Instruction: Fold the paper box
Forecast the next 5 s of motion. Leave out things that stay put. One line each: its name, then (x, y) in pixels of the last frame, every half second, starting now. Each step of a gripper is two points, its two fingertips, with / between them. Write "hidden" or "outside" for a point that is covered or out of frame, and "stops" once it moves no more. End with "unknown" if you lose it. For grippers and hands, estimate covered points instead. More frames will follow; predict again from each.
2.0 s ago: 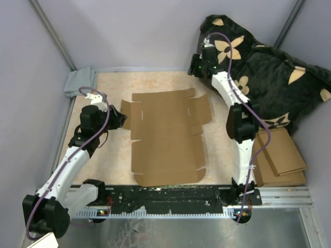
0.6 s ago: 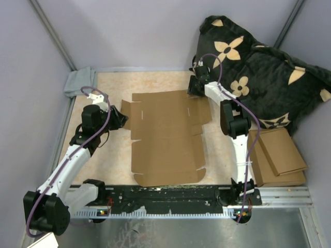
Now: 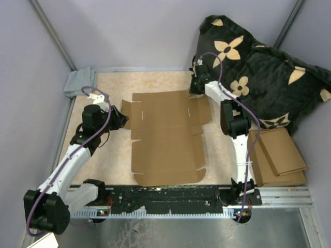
brown cardboard box blank: (166, 136) (167, 138) (166, 138) (165, 140) (164, 141) (163, 144) (163, 145) (161, 146) (160, 147) (160, 147) (164, 148)
robot's left gripper: (123, 118)/(128, 118) (124, 119)/(128, 118) (120, 117)/(126, 116) (116, 107)/(124, 106) (120, 104)/(125, 103) (127, 103)/(127, 103) (126, 102)/(126, 102) (127, 105)/(127, 105) stops
robot's right gripper: (190, 92)/(192, 92) (190, 92)/(190, 92) (190, 90)/(190, 90) (191, 93)/(191, 93) (191, 95)/(191, 95) (190, 98)/(190, 98) (188, 97)/(196, 95) (190, 90)/(201, 85) (188, 97)/(199, 92) (188, 102)/(195, 98) (193, 101)/(193, 101)

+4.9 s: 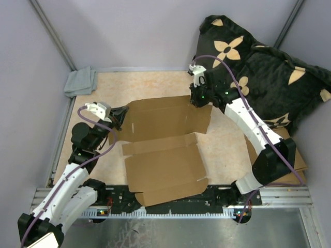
brown cardboard box blank: (162, 147) (169, 152) (171, 148) (171, 148) (171, 148) (169, 149) (165, 149) (159, 148) (157, 148) stops
robot's left gripper: (127, 106)/(127, 106) (121, 101)/(126, 103) (126, 112)/(129, 114) (127, 118)/(130, 119) (130, 118)/(133, 119) (135, 120)/(135, 120) (134, 117)/(134, 117) (131, 113)/(131, 113) (131, 113)/(131, 113) (130, 115)/(130, 115) (129, 114)/(129, 114)
robot's right gripper: (191, 101)/(191, 101) (192, 105)/(192, 105) (194, 102)/(194, 102) (194, 102)/(194, 102) (192, 103)/(192, 103) (192, 104)/(192, 104) (186, 109)/(193, 108) (187, 119)/(201, 117) (188, 134)/(202, 134) (186, 134)/(199, 136) (186, 136)/(197, 137)

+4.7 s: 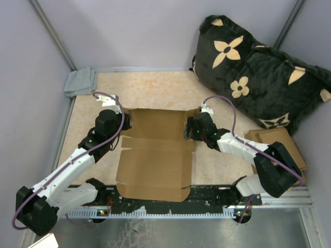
brown cardboard box blank: (156, 152) (155, 148) (154, 144) (153, 141) stops
robot's left gripper: (130, 115)/(130, 115) (127, 113)/(127, 113) (126, 105)/(126, 105) (126, 109)/(126, 109) stops
robot's right gripper: (185, 133)/(197, 134) (186, 134)/(199, 135) (182, 111)/(194, 112) (184, 129)/(195, 130) (179, 126)/(190, 127) (180, 124)/(191, 125) (184, 133)/(195, 134) (178, 130)/(188, 132) (194, 133)/(205, 137) (200, 120)/(202, 121) (197, 116)/(208, 117)

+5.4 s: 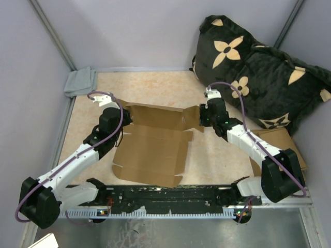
brown cardboard box blank: (153, 142) (160, 139) (162, 139) (162, 139) (162, 139) (161, 139) (161, 139) (161, 140) stops
robot's right gripper: (201, 118)/(206, 118) (201, 105)/(201, 105) (204, 108)/(213, 109) (195, 132)/(205, 133) (191, 130)/(201, 132) (188, 125)/(198, 127) (178, 128)/(188, 128) (171, 127)/(180, 127) (172, 126)/(182, 127) (185, 119)/(196, 119) (187, 115)/(197, 114)

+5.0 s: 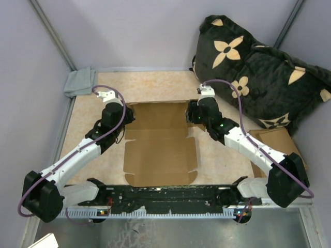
brown cardboard box blank: (161, 142) (161, 142) (165, 144) (170, 142) (170, 143) (170, 143) (170, 144) (170, 144) (171, 145) (170, 148) (172, 150)
robot's left gripper: (132, 110)/(132, 110) (133, 110)/(133, 110) (126, 116)/(130, 115) (120, 132)/(125, 130) (126, 142)/(132, 139) (130, 142)/(135, 139) (131, 140)/(137, 137) (132, 141)/(137, 139) (139, 136)/(142, 135) (147, 130)/(150, 129) (143, 134)/(146, 133)
robot's right gripper: (186, 113)/(196, 113) (186, 110)/(188, 110) (188, 109)/(188, 109) (192, 108)/(192, 108) (192, 109)/(192, 109) (192, 110)/(192, 110) (191, 110)/(191, 110) (191, 110)/(191, 110) (190, 111)/(190, 111) (189, 112)/(189, 112) (194, 112)/(194, 112)

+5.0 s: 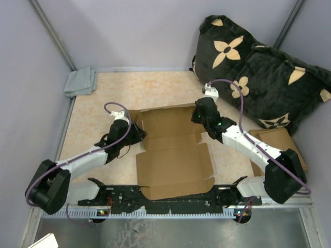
robot's left gripper: (143, 134)/(146, 133) (134, 139)/(138, 137) (142, 145)/(145, 144) (151, 146)/(153, 145) (147, 143)/(151, 142) (131, 127)/(136, 126) (138, 122)/(142, 122) (140, 122)/(144, 122) (141, 120)/(144, 119) (143, 119)/(145, 119) (141, 118)/(141, 118)

